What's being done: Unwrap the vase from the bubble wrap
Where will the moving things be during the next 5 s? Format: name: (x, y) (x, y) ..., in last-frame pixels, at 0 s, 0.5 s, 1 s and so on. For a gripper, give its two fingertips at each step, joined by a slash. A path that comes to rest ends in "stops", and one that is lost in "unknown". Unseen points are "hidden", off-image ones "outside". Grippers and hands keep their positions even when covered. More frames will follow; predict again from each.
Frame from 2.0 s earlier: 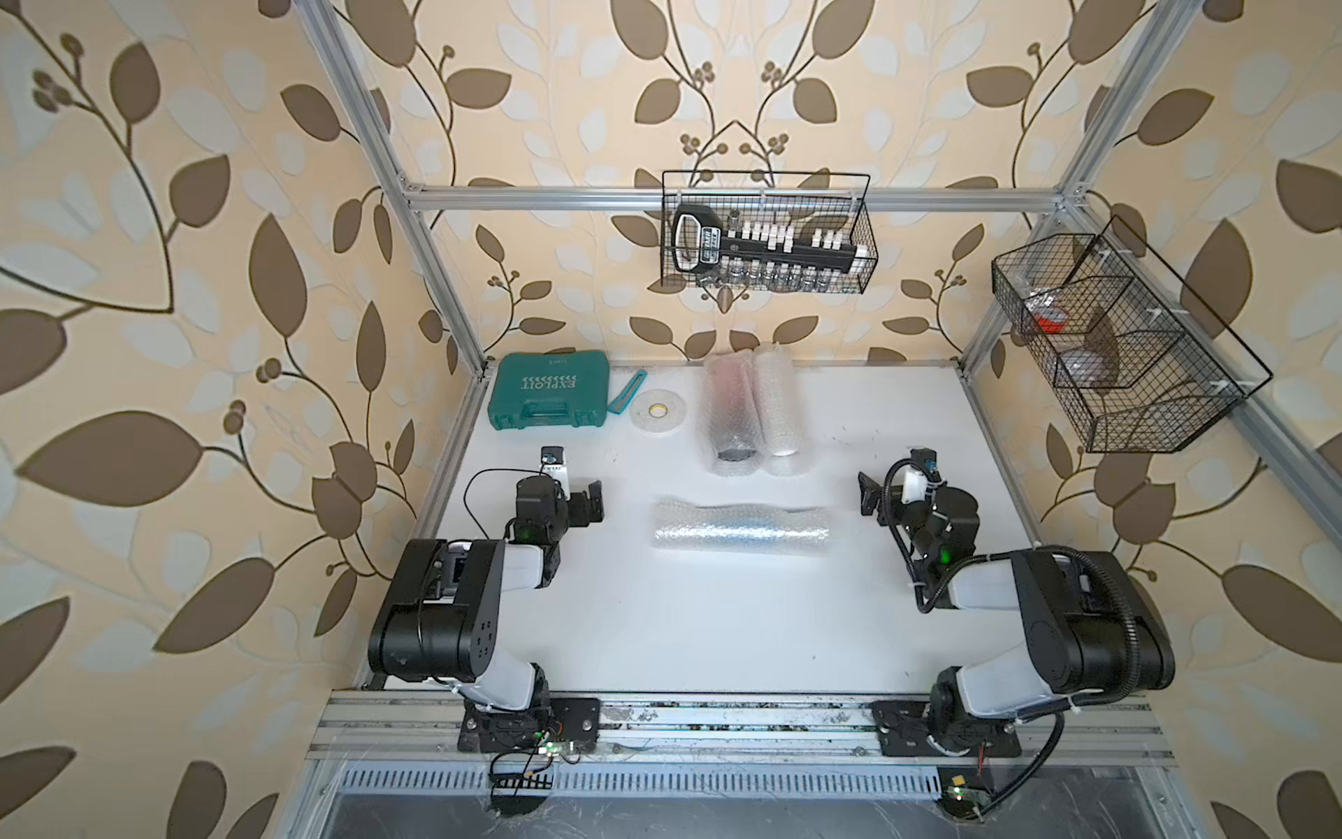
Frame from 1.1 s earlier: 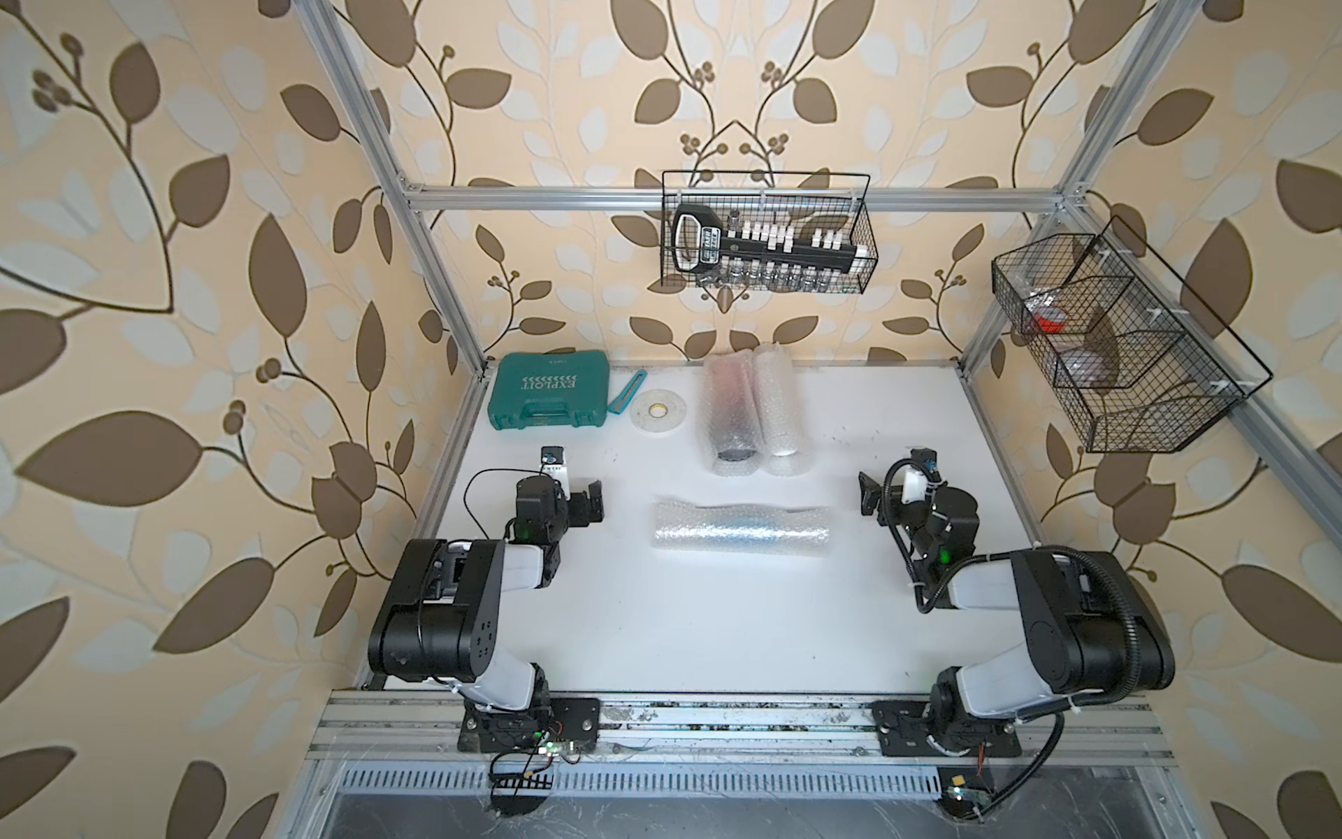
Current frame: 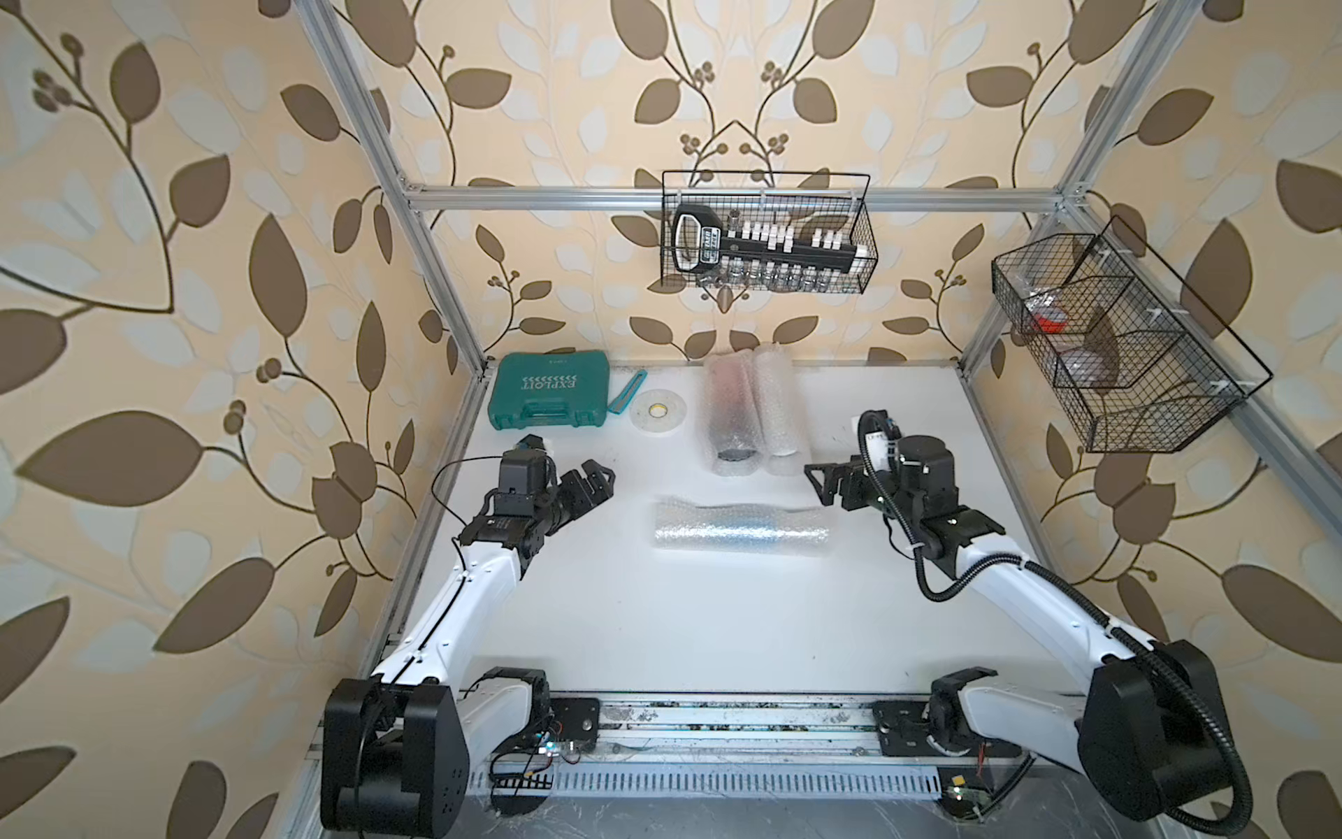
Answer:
bubble wrap sheet: (742, 526) (742, 526) (742, 529) (746, 544) (741, 552) stops
robot's left gripper: (571, 501)/(611, 475) (642, 545)/(679, 524) (660, 557)/(695, 530) (668, 549)/(699, 525) (681, 539)/(708, 520) (701, 532)/(725, 516) (704, 535)/(731, 521) (691, 543)/(726, 529) (703, 558)/(739, 543) (712, 556)/(750, 543) (715, 563)/(752, 551)
robot's right gripper: (807, 468)/(849, 460) (753, 508)/(784, 489) (747, 522)/(778, 503) (739, 560)/(768, 543) (719, 586)/(747, 571) (724, 572)/(753, 562) (726, 571)/(752, 565) (738, 558)/(761, 555) (752, 556)/(771, 553) stops

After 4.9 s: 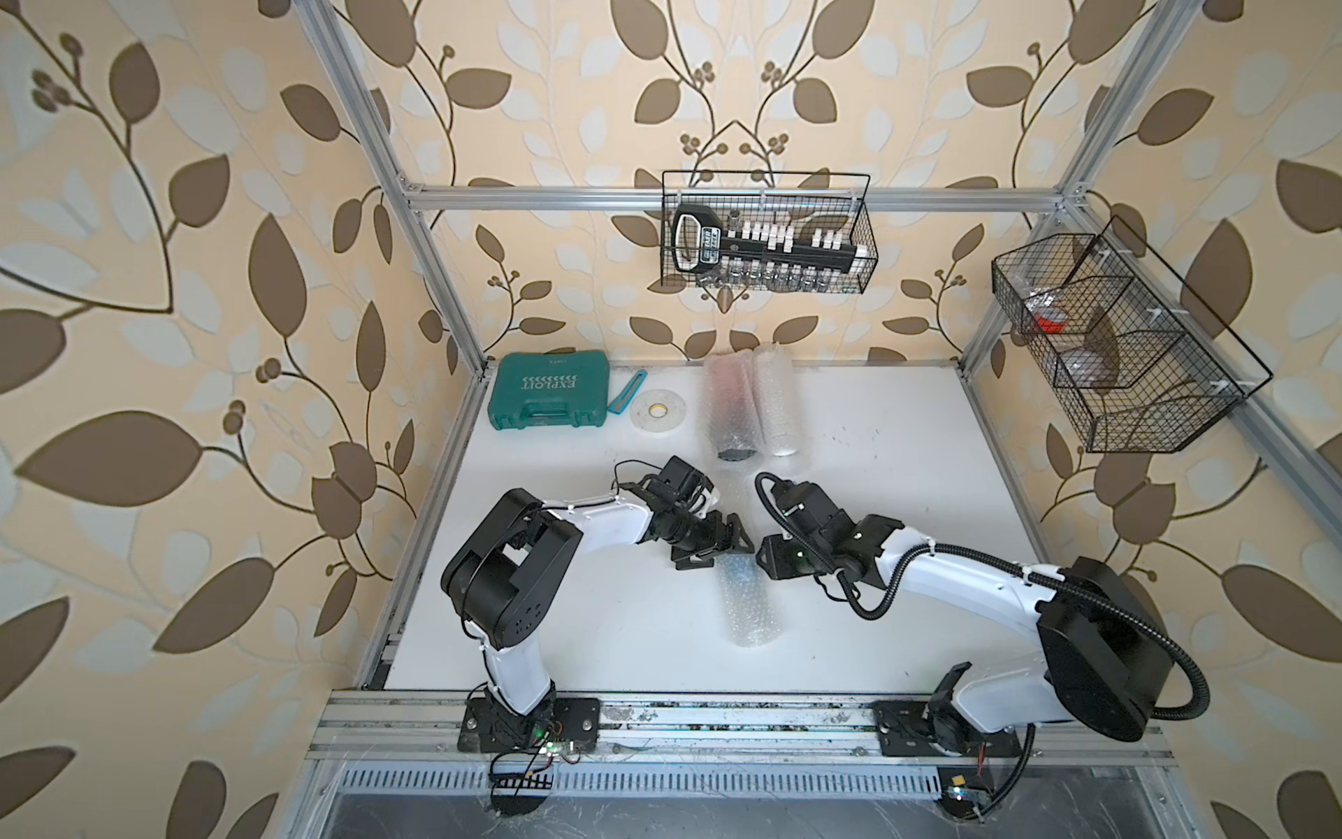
robot's right gripper: (758, 560)/(776, 557) (758, 566)/(775, 562) (759, 577)/(775, 572) (754, 588)/(760, 586) (753, 592)/(755, 591) (754, 596)/(755, 595) (758, 597)/(759, 596) (758, 597)/(759, 597) (767, 598)/(768, 597) (753, 578)/(769, 570) (736, 561)/(753, 553)

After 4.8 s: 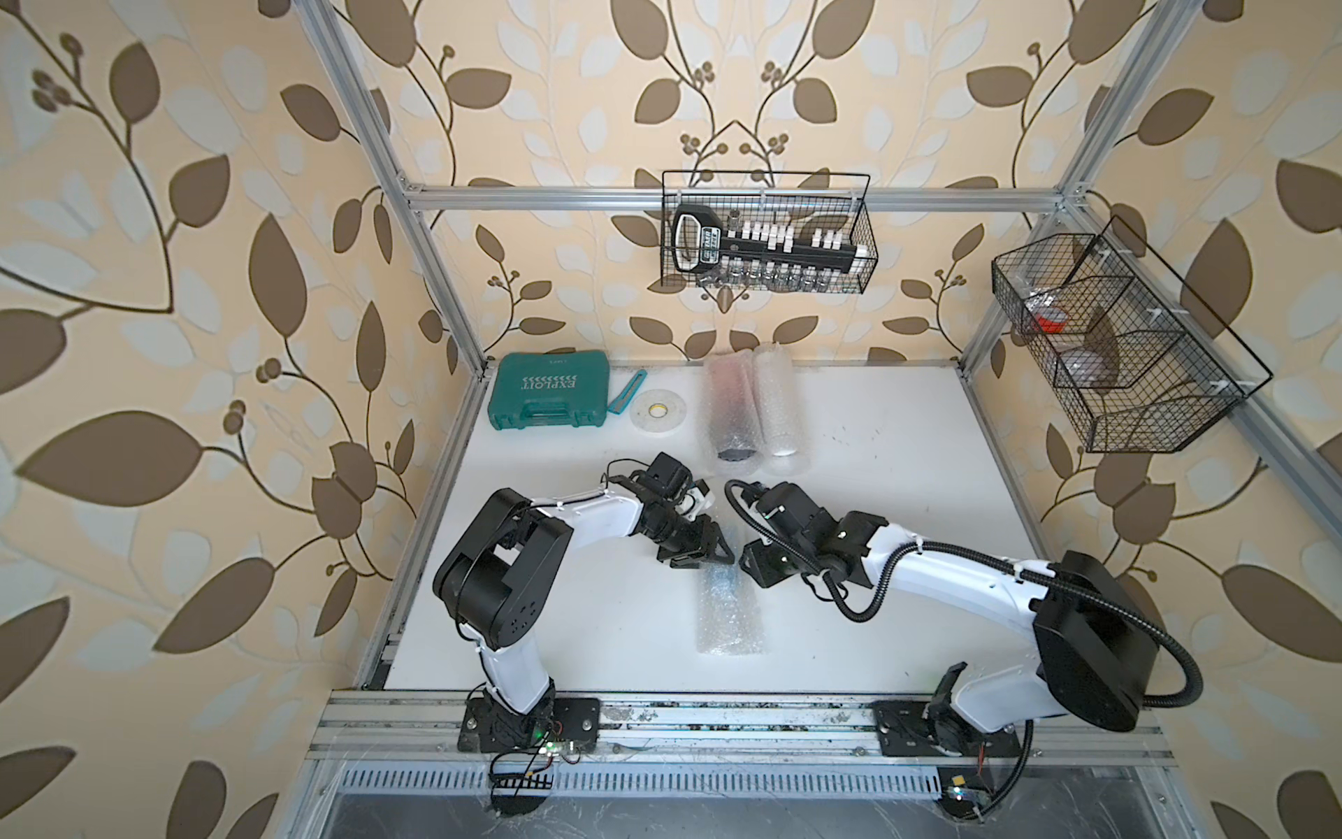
robot's right gripper: (741, 565)/(758, 557) (737, 554)/(752, 547) (742, 553)/(755, 548) (734, 532)/(747, 527) (735, 527)/(748, 522) (741, 524)/(743, 524) (747, 530)/(750, 529) (752, 550)/(763, 549) stops

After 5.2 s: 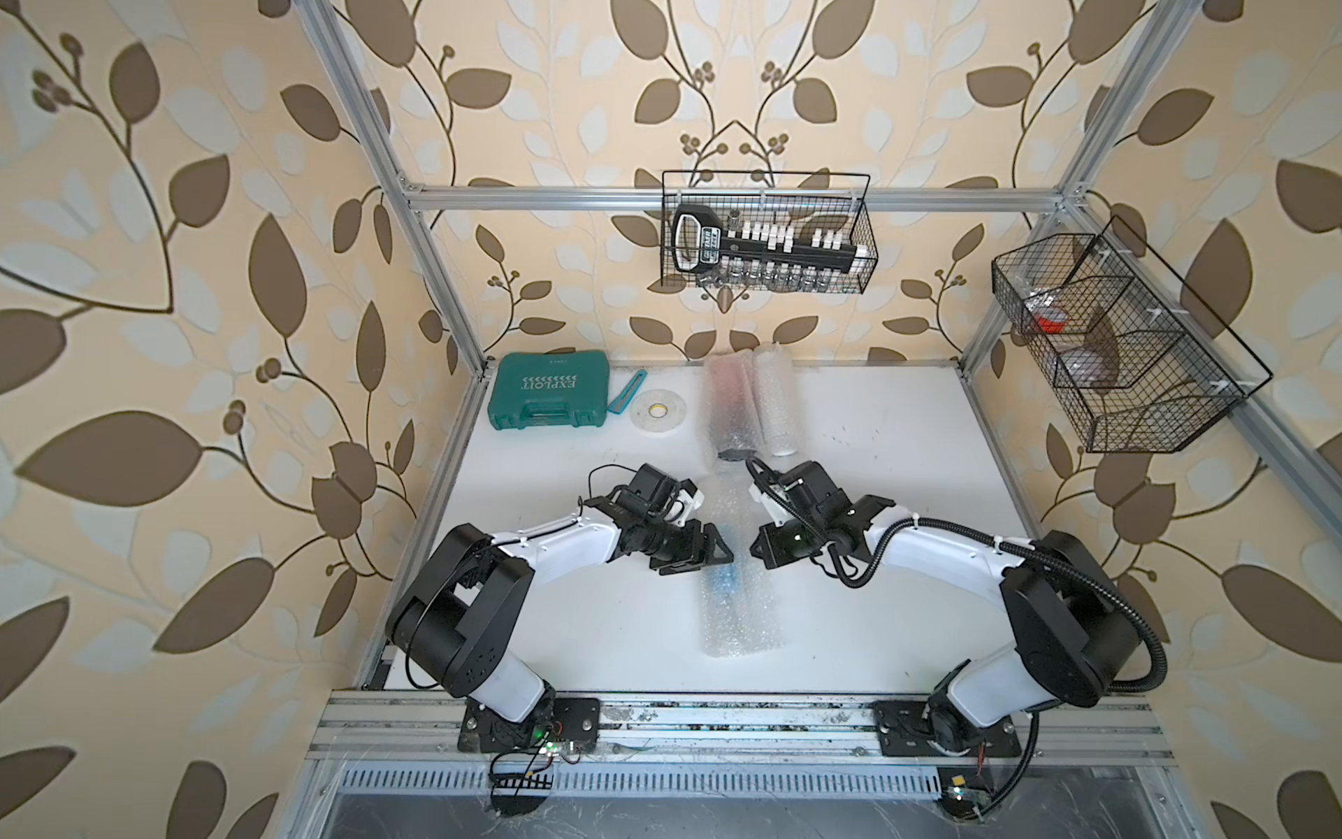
small blue ribbed vase: (719, 562) (717, 560) (715, 556) (710, 555) (714, 554) (705, 553) (706, 551) (699, 549) stops
robot's left gripper: (701, 566)/(731, 559) (698, 571)/(729, 563) (697, 574)/(727, 566) (689, 574)/(722, 567) (695, 576)/(727, 568) (684, 568)/(718, 561) (682, 570)/(717, 563) (684, 562)/(719, 555) (668, 567)/(705, 562) (655, 565)/(687, 562) (617, 562)/(651, 560)
robot's right gripper: (752, 552)/(753, 551) (756, 549)/(756, 549) (759, 534)/(760, 534) (766, 530)/(767, 530) (770, 523)/(771, 523) (775, 514)/(776, 514) (780, 510)/(781, 510) (786, 503)/(787, 503) stops

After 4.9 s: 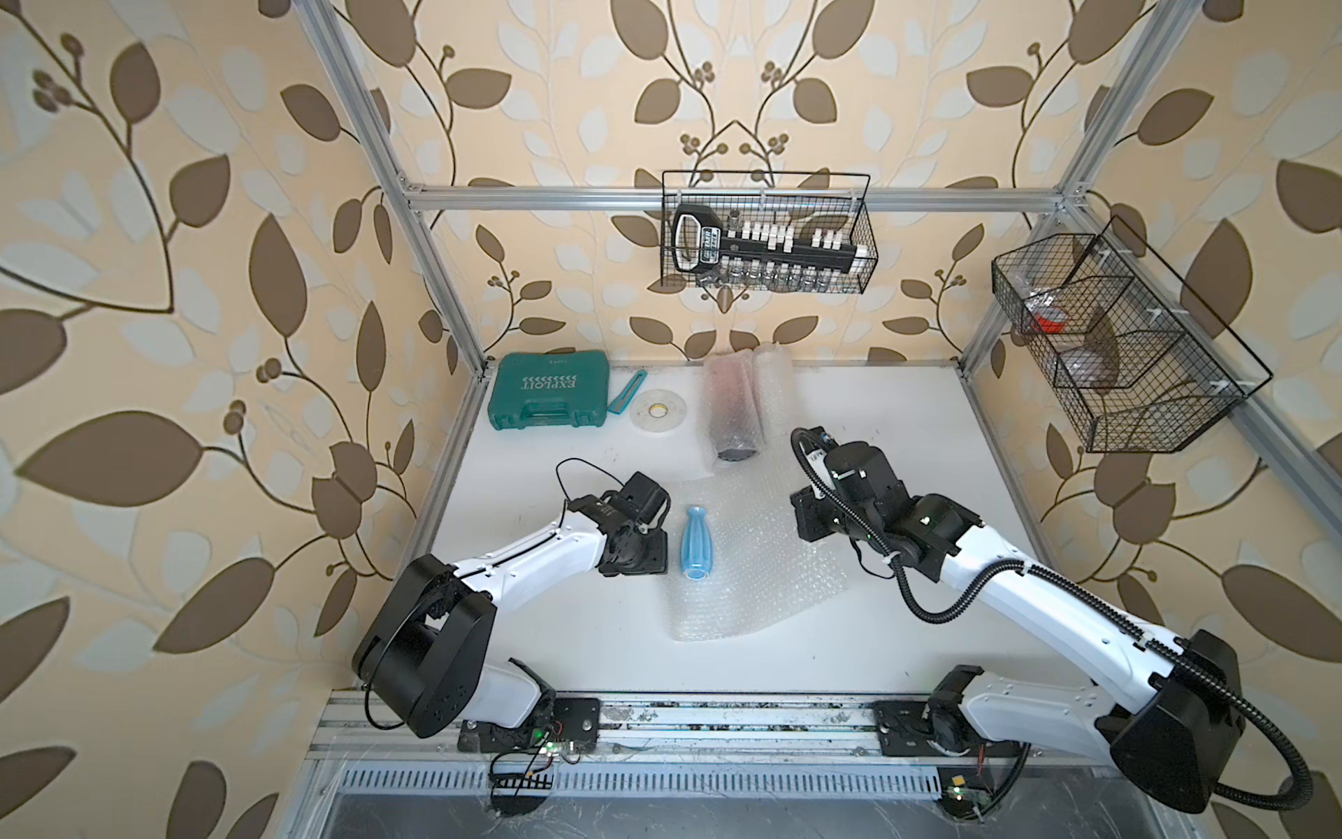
small blue ribbed vase: (696, 543) (696, 543) (696, 543) (696, 543) (696, 543) (695, 543) (701, 523) (716, 507) (738, 506) (746, 509) (754, 513)
robot's left gripper: (628, 563)/(661, 561) (619, 524)/(662, 521) (657, 545)/(701, 541) (674, 557)/(715, 552) (679, 564)/(715, 558) (683, 562)/(712, 558) (682, 549)/(710, 548) (706, 519)/(730, 527) (730, 518)/(751, 535) (739, 525)/(758, 544) (741, 528)/(760, 547)
robot's right gripper: (792, 500)/(793, 499) (790, 501)/(792, 501) (789, 503)/(790, 502) (788, 505)/(789, 505) (788, 508)/(789, 508) (790, 511)/(801, 507) (804, 509)/(836, 504) (777, 497)/(802, 492) (757, 494)/(777, 486) (750, 487)/(767, 482) (748, 484)/(758, 481)

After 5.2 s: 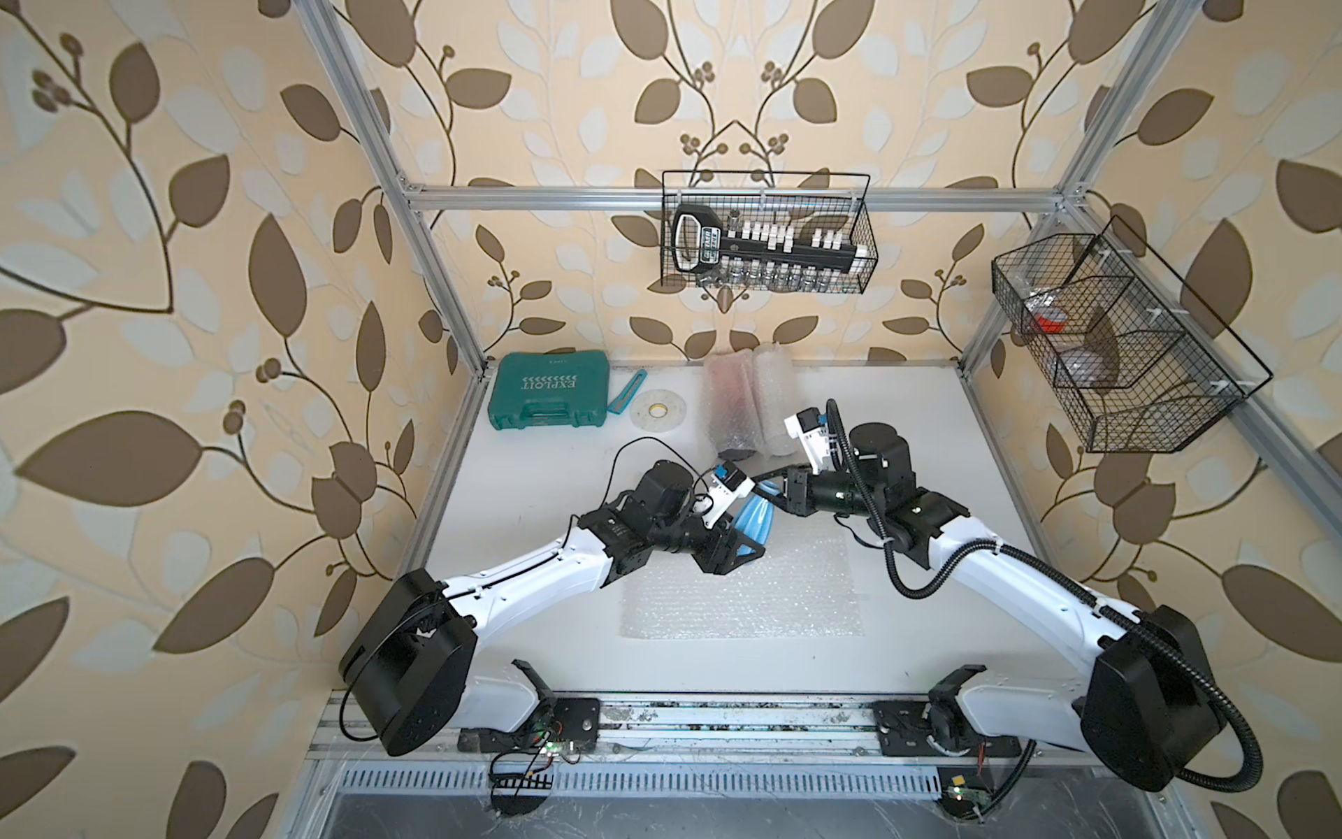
small blue ribbed vase: (757, 514) (777, 506) (797, 499) (828, 470) (852, 440) (860, 424) (860, 416) stops
robot's left gripper: (743, 529)/(761, 549) (735, 523)/(763, 553) (686, 503)/(733, 526) (634, 503)/(687, 525) stops
robot's right gripper: (749, 484)/(755, 482) (755, 483)/(763, 482) (787, 465)/(798, 463) (828, 432)/(841, 430) (854, 403)/(867, 403) (863, 387)/(876, 387) (866, 374)/(879, 375) (864, 373)/(876, 374) (861, 371)/(878, 373) (850, 371)/(883, 374) (848, 363)/(891, 366)

